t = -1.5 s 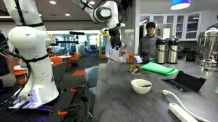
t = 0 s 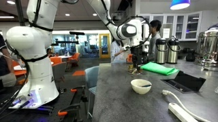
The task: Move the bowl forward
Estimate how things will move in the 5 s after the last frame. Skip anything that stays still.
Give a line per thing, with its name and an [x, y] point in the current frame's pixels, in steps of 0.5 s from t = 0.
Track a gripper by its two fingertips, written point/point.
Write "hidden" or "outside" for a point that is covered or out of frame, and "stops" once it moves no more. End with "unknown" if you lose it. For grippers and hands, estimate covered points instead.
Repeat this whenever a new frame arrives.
white bowl: [141, 86] [141, 86] [141, 86] [141, 86] [141, 86] [137, 84] [122, 80] [118, 84] [115, 87] stops
blue pen: [146, 86] [146, 86] [146, 86] [146, 86] [146, 85] [144, 80] [129, 76] [119, 81] [116, 85] [117, 86] [119, 88]
gripper: [139, 70]/[135, 67] [137, 79]/[135, 76] [142, 81]/[141, 79] [143, 84]/[143, 82] [143, 84]/[143, 84] [138, 81]/[138, 81] [124, 77]/[124, 77] [119, 81]/[119, 81] [118, 83]/[119, 83] [117, 84]/[119, 82] [113, 66]/[116, 65]

